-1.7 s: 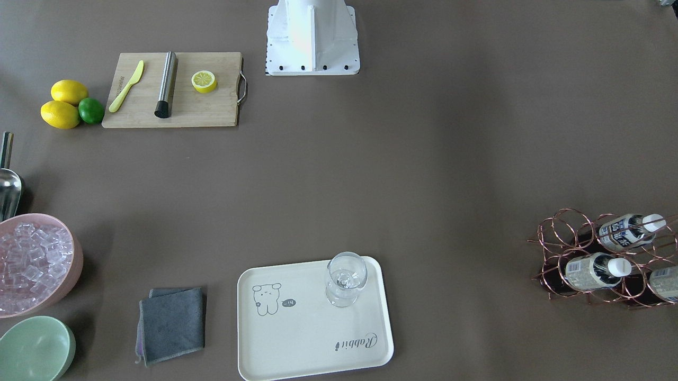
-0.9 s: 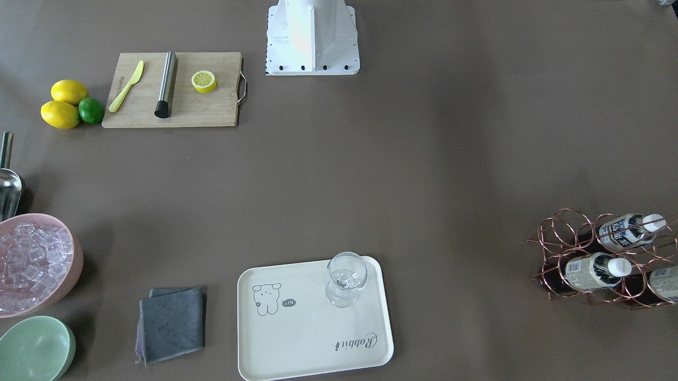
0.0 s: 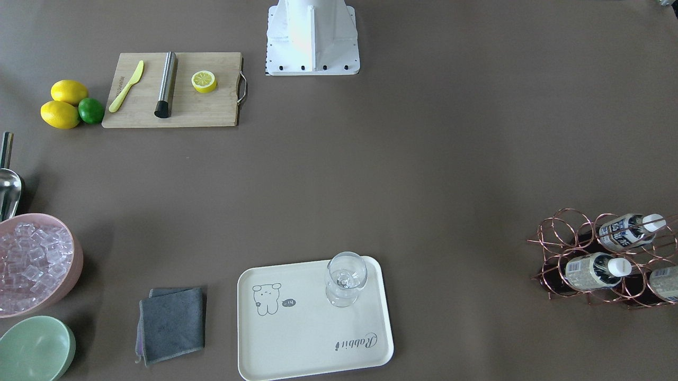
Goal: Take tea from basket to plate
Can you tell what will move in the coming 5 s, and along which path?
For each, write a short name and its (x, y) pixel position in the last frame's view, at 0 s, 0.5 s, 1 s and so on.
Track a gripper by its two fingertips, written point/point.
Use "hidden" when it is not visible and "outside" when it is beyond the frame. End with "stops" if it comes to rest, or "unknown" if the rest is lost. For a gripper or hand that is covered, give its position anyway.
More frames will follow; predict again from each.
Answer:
robot's right gripper: outside outside outside (1, 146)/outside (55, 146)/(18, 187) (101, 142)/(67, 183) (121, 155)/(90, 196) (163, 154)/(131, 197) (196, 143)/(166, 185) (218, 110)/(198, 152) (219, 104)/(201, 145)

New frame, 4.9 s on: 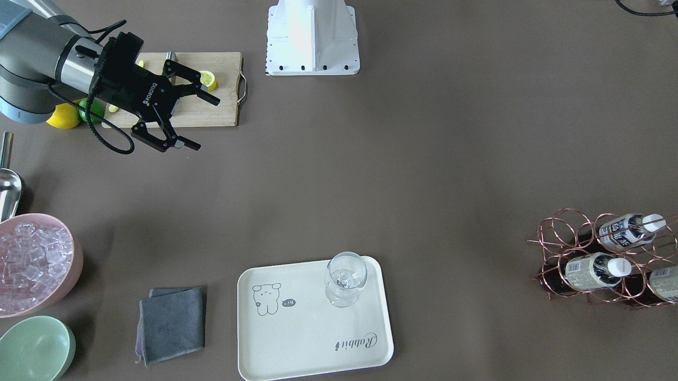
copper wire basket: (613, 257) (613, 257) (613, 257) (613, 258) (607, 253) (589, 233) (564, 218) (528, 211) (492, 205) (458, 201) (425, 199)
white-capped tea bottle: (586, 273) (586, 273) (586, 273) (585, 273) (577, 269) (553, 251) (524, 238) (487, 233) (450, 229) (415, 226) (381, 223)
white-capped tea bottle: (622, 234) (622, 234) (622, 234) (622, 235) (615, 230) (594, 209) (567, 193) (530, 188) (494, 182) (459, 178) (425, 176)
white-capped tea bottle: (659, 285) (659, 285) (659, 285) (659, 285) (655, 282) (642, 261) (620, 245) (585, 237) (550, 229) (515, 225) (481, 222)
robot's left gripper: outside outside outside outside outside outside (643, 168)/(646, 180) (584, 150)/(587, 162) (508, 152)/(510, 164) (459, 144)/(460, 156) (430, 141)/(430, 153)
robot's right gripper: (219, 104)/(201, 145) (220, 103)/(204, 144) (224, 100)/(208, 141) (224, 100)/(209, 140) (224, 99)/(209, 139) (220, 97)/(205, 137) (219, 96)/(204, 136) (217, 94)/(203, 134) (214, 91)/(202, 131) stops

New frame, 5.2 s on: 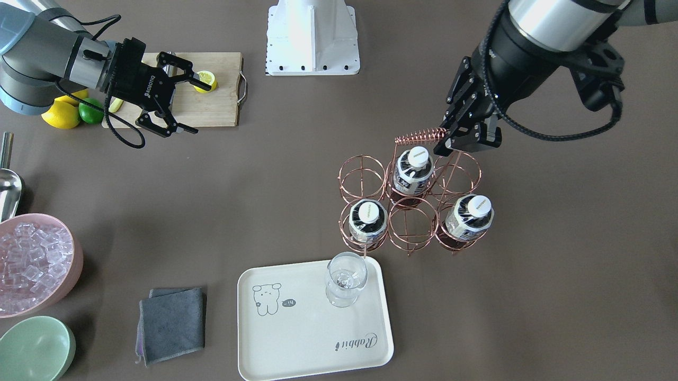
copper wire basket: (411, 198) (384, 185) (351, 170) (319, 133) (314, 134) stops
white-capped tea bottle: (367, 222) (339, 210) (307, 195) (277, 160) (274, 158) stops
white-capped tea bottle: (411, 175) (383, 163) (351, 149) (316, 114) (313, 116) stops
white-capped tea bottle: (466, 221) (437, 205) (402, 188) (365, 149) (359, 151) (352, 153) stops
robot's left gripper: (408, 137)/(408, 148) (381, 117)/(381, 128) (343, 98)/(343, 108) (319, 88)/(319, 98) (309, 89)/(309, 98) (308, 94)/(308, 102) (309, 94)/(309, 103) (314, 90)/(314, 99) (314, 86)/(314, 95) stops
robot's right gripper: (210, 90)/(198, 130) (208, 90)/(196, 130) (207, 91)/(195, 130) (203, 97)/(192, 135) (197, 98)/(187, 136) (196, 98)/(186, 137) (196, 97)/(185, 136) (200, 91)/(188, 132) (212, 88)/(198, 130) (222, 94)/(208, 136) (240, 98)/(224, 139)

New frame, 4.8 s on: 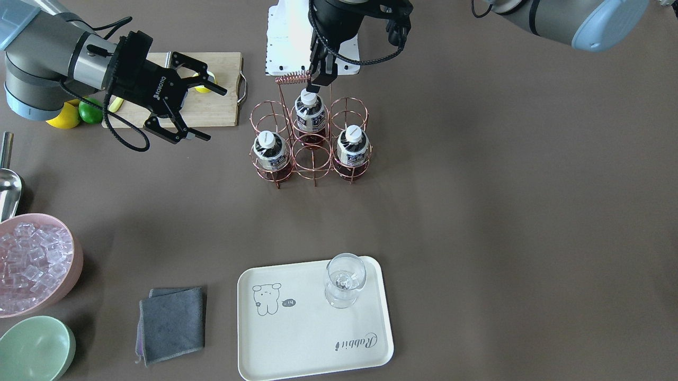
copper wire basket: (311, 134) (311, 134) (311, 134) (311, 135) (314, 136) (311, 135) (309, 134) (307, 134) (305, 134) (304, 134) (325, 129)
white-capped tea bottle: (271, 153) (271, 154) (271, 154) (273, 157) (274, 160) (273, 156) (272, 152) (262, 144) (247, 133) (231, 122) (223, 149)
white-capped tea bottle: (309, 114) (309, 114) (309, 114) (309, 116) (311, 118) (310, 116) (308, 114) (306, 114) (305, 115) (303, 116) (326, 110)
white-capped tea bottle: (353, 149) (353, 149) (353, 149) (354, 149) (356, 151) (354, 150) (352, 149) (350, 149) (348, 150) (347, 151) (369, 147)
robot's left gripper: (313, 84)/(313, 93) (313, 84)/(313, 92) (313, 83)/(313, 91) (313, 81)/(314, 90) (314, 80)/(314, 88) (313, 79)/(313, 88) (313, 79)/(313, 88) (313, 79)/(313, 88) (313, 79)/(313, 88) (314, 79)/(314, 87) (333, 84)/(334, 93)
robot's right gripper: (234, 97)/(219, 139) (253, 99)/(237, 139) (266, 107)/(248, 146) (268, 115)/(250, 153) (277, 119)/(259, 156) (278, 122)/(261, 156) (277, 132)/(269, 146) (276, 123)/(268, 137) (261, 110)/(253, 125) (228, 90)/(218, 107) (207, 90)/(195, 107)

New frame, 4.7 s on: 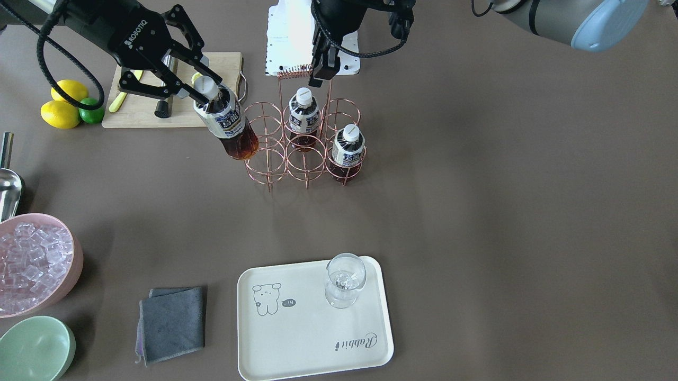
copper wire basket: (303, 134) (337, 125) (371, 116) (421, 118) (503, 142) (586, 166) (620, 203) (629, 246) (636, 254) (639, 264) (637, 277)
white-capped tea bottle: (226, 119) (222, 166) (218, 214) (223, 252) (243, 273) (264, 294) (272, 303) stops
white-capped tea bottle: (303, 116) (339, 107) (375, 97) (428, 98) (516, 120) (603, 143) (639, 180) (647, 225) (658, 236) (663, 247) (658, 261)
white-capped tea bottle: (346, 151) (382, 144) (417, 137) (468, 141) (552, 168) (635, 195) (667, 234) (671, 280) hidden hidden (675, 303)
robot's left gripper: (315, 79)/(316, 88) (347, 81)/(348, 90) (427, 54)/(428, 62) (563, 52)/(566, 61) outside outside outside outside outside outside outside
robot's right gripper: (219, 84)/(208, 101) (202, 109)/(189, 127) (211, 191)/(195, 208) (241, 271)/(225, 288) (271, 286)/(256, 303) (280, 282)/(266, 298) (282, 280)/(268, 296) (289, 271)/(256, 303) (286, 259)/(246, 298) (253, 223)/(218, 262) (172, 190)/(146, 228)

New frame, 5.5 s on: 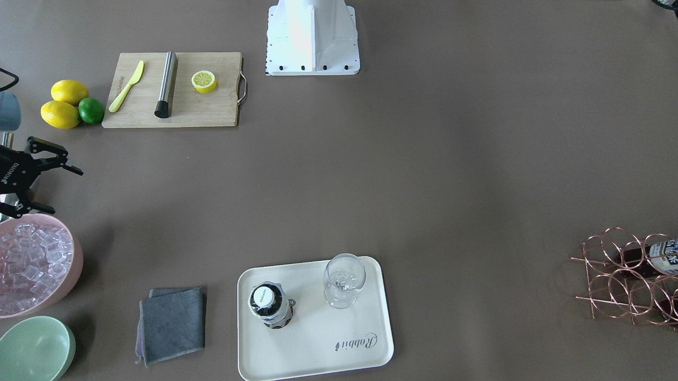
robot's left gripper: outside outside outside outside outside outside/(677, 120) outside/(670, 117) outside/(662, 118) outside/(653, 128) outside/(655, 121) outside/(656, 116)
robot's right gripper: (94, 176)/(70, 212) (9, 177)/outside outside outside outside outside outside outside outside stops

